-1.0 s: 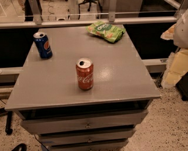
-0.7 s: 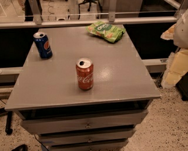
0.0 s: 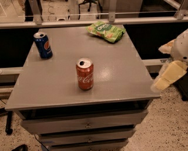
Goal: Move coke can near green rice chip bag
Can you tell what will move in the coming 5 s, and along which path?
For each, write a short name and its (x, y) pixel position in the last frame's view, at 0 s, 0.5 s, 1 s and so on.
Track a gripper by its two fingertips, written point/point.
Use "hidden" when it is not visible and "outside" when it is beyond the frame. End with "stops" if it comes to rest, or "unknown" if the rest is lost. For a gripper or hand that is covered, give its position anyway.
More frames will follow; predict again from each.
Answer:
red coke can: (85, 74) (85, 74) (85, 74) (85, 74) (82, 75) (81, 74) (90, 68) (95, 64) (95, 64) (104, 57) (115, 49)
white gripper with yellow fingers: (153, 89)/(159, 49) (128, 88)/(140, 56) (102, 86)/(117, 58) (80, 88)/(97, 57) (69, 85)/(83, 60) (68, 79)/(79, 61) (78, 73)/(90, 56) (85, 68)/(97, 53) (85, 68)/(96, 53) (94, 60)/(106, 47) (106, 51)/(119, 40)

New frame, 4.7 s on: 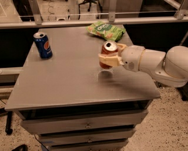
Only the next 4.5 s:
red coke can: (108, 55) (119, 46) (124, 39) (127, 33) (128, 33) (125, 34) (124, 34) (123, 34) stops
white gripper with yellow fingers: (99, 57)/(111, 45) (110, 47)/(122, 37) (116, 39)/(127, 30) (119, 33)/(129, 25) (120, 33)/(130, 25) (118, 33)/(127, 26) (117, 34)/(126, 27) (115, 35)/(127, 27) (115, 39)/(130, 29) (116, 45)/(134, 31)

